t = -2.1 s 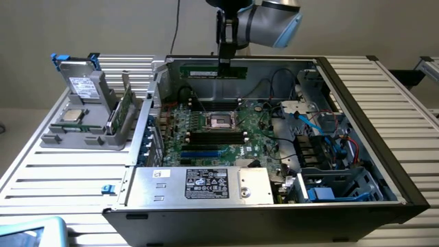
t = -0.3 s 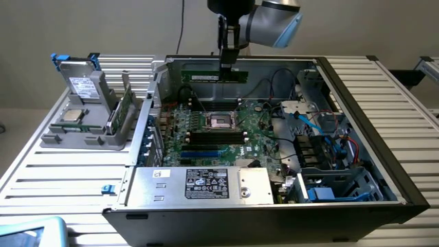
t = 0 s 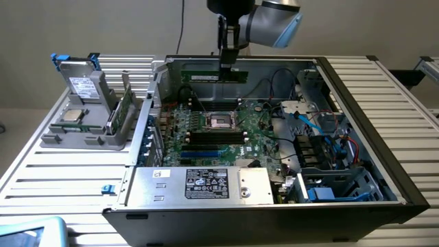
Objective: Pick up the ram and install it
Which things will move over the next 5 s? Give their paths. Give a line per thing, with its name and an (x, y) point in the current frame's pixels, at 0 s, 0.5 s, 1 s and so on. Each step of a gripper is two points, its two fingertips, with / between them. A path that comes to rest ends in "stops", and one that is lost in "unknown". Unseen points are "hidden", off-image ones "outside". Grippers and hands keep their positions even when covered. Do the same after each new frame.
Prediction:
green RAM stick: (215, 77) (213, 77) (213, 78) (213, 80) (213, 82) (214, 83) (214, 84) (214, 85) (215, 87) (215, 90) (216, 93)
gripper: (224, 74)/(224, 75) (223, 74)/(223, 75) (222, 75)/(222, 76) (222, 78)/(223, 78) (224, 80)/(224, 81) (224, 80)/(224, 81) (224, 81)/(224, 82) (224, 82)/(225, 83) (224, 84)/(224, 85) (225, 87)/(225, 88) (226, 91)/(226, 92)

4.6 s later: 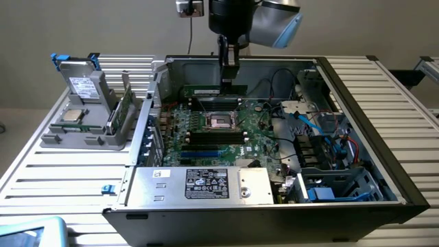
green RAM stick: (215, 91) (216, 94) (217, 97) (218, 101) (218, 104) (218, 109) (218, 112) (218, 114) (218, 116) (218, 119) (218, 120)
gripper: (225, 88)/(225, 89) (226, 92)/(226, 92) (226, 95)/(226, 96) (227, 98)/(227, 99) (227, 102)/(227, 103) (227, 107)/(228, 108) (227, 110)/(227, 111) (227, 111)/(227, 112) (227, 114)/(227, 115) (227, 117)/(227, 117) (227, 120)/(227, 120)

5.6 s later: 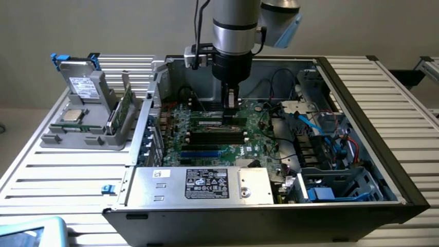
green RAM stick: (218, 122) (218, 123) (218, 124) (218, 125) (218, 127) (217, 128) (217, 129) stops
gripper: (227, 120)/(227, 121) (227, 120)/(227, 121) (227, 122)/(227, 123) (227, 123)/(227, 124) (226, 124)/(226, 125) (226, 125)/(227, 126) (226, 125)/(227, 126) (226, 128)/(226, 129) stops

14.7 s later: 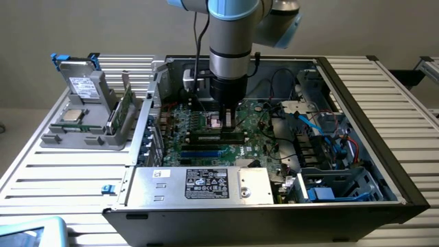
gripper: (225, 135)/(225, 136) (225, 134)/(225, 136) (226, 129)/(226, 133) (229, 126)/(230, 130) (229, 126)/(230, 130) (229, 126)/(230, 130) (230, 128)/(230, 128) (231, 129)/(231, 129) (232, 131)/(232, 131) stops

